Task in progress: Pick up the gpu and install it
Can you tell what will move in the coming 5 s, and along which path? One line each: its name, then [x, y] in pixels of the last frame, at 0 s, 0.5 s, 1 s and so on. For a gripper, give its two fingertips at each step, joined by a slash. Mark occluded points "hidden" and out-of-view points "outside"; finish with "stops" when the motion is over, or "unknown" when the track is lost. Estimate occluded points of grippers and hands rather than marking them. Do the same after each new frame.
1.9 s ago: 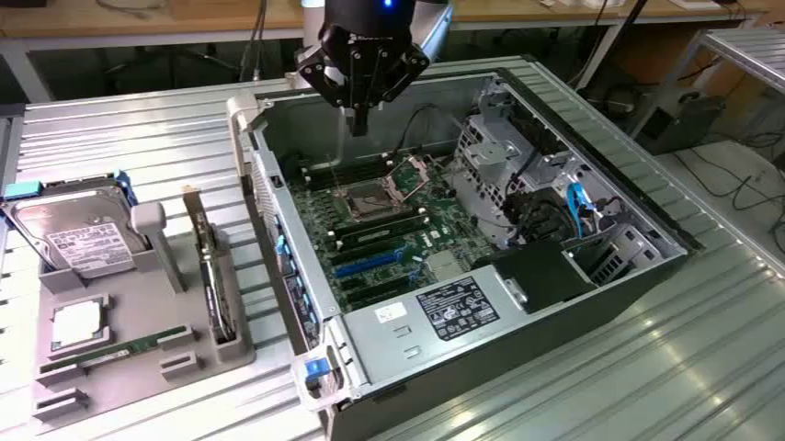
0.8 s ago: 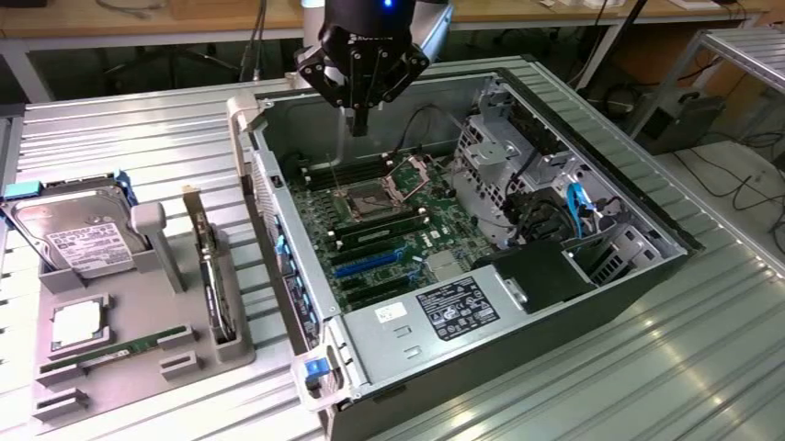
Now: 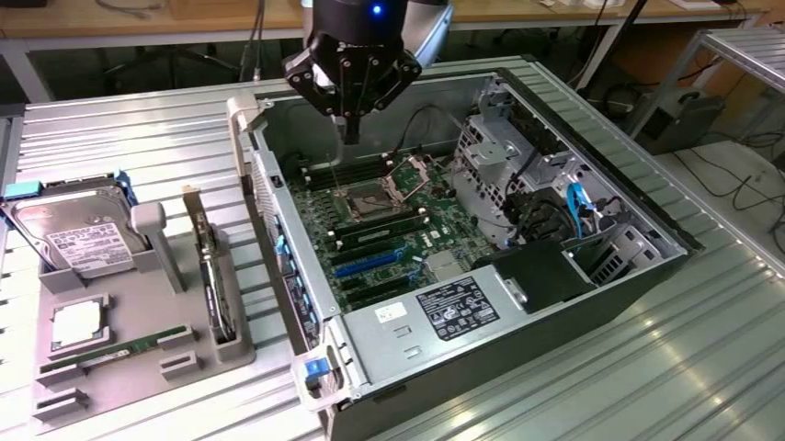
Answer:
gripper: [346, 142]/[345, 142] [329, 150]/[329, 150] [301, 163]/[301, 163] [274, 175]/[273, 175] [240, 191]/[240, 191] [215, 206]/[214, 206] [192, 221]/[191, 221] [188, 224]/[187, 224] stops

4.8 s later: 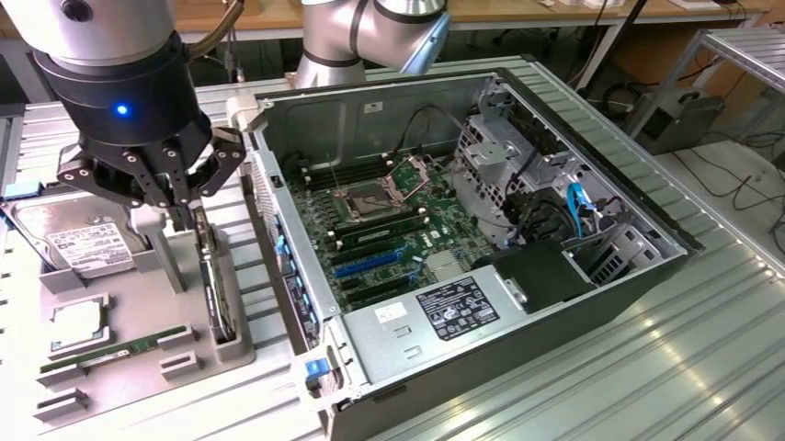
gripper: [188, 224]/[187, 224] [203, 222]/[173, 228] [212, 228]/[175, 235] [216, 232]/[180, 239] [218, 238]/[183, 245] [220, 245]/[185, 252] [220, 252]/[186, 259] [219, 259]/[187, 266] [221, 266]/[189, 273] [223, 273]/[192, 280] [224, 276]/[194, 283]

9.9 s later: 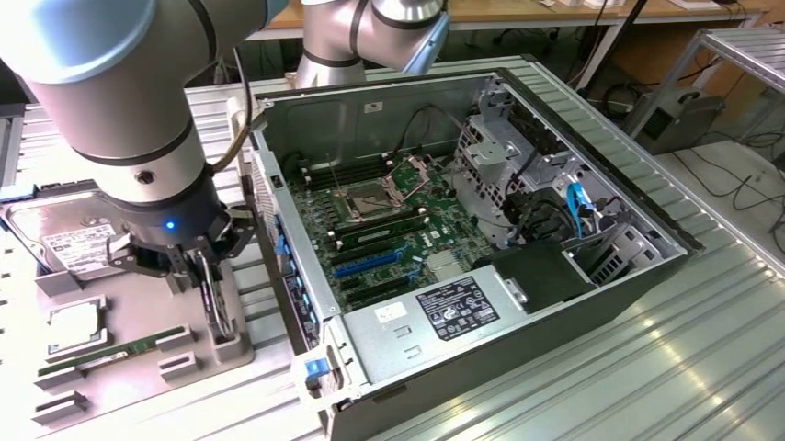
graphics card: [207, 274] [203, 265] [200, 258] [196, 245] [193, 231] [191, 217] [194, 199] [208, 178] [242, 165] [277, 157] [301, 156]
gripper: [215, 275]/[200, 280] [213, 268]/[198, 273] [210, 257]/[194, 261] [206, 244]/[189, 249] [203, 232]/[185, 236] [202, 218]/[183, 222] [204, 201]/[184, 206] [217, 182]/[196, 187] [242, 160]/[222, 164] [283, 149]/[264, 153] [310, 145]/[292, 149]

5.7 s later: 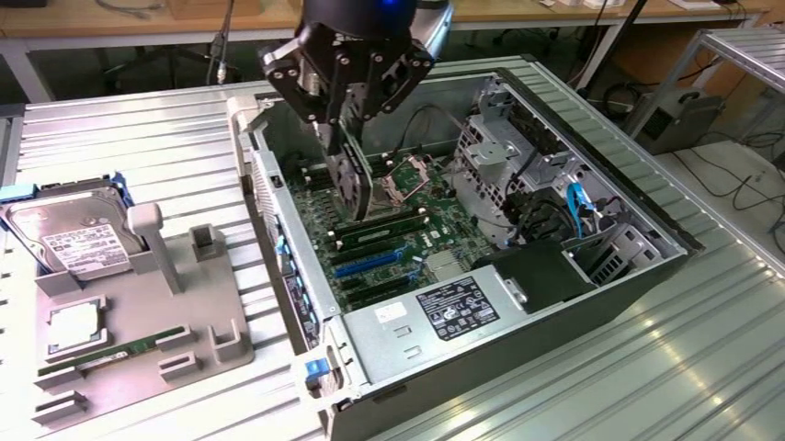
graphics card: [343, 156] [364, 157] [389, 162] [403, 165] [412, 168] stops
gripper: [347, 146]/[329, 149] [368, 148]/[352, 151] [390, 151]/[375, 153] [410, 153]/[395, 155] [420, 157]/[406, 160] [421, 158]/[407, 160] stops

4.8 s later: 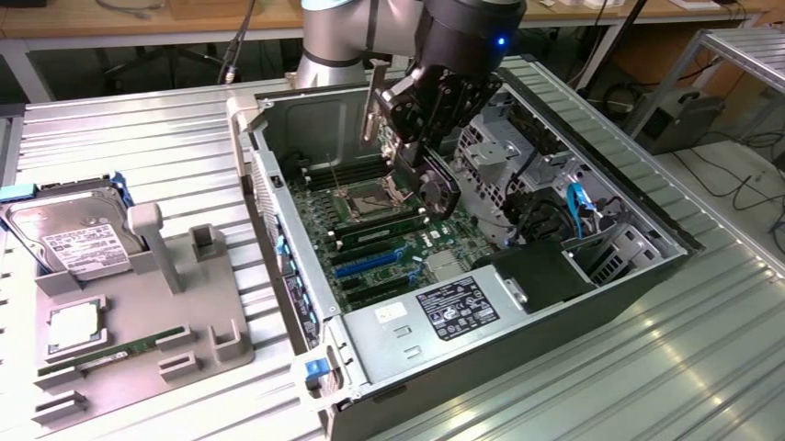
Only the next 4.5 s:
graphics card: [415, 167] [415, 165] [414, 163] [413, 163] [411, 163] [410, 164] [407, 165] [404, 168] [401, 171] [398, 174]
gripper: [424, 157]/[412, 162] [427, 156]/[416, 162] [427, 157]/[417, 163] [425, 158]/[417, 166] [423, 159]/[416, 167] [422, 160]/[416, 169] [420, 162]/[416, 171] [418, 163]/[415, 173] [415, 167]/[415, 178] [412, 171]/[414, 182]

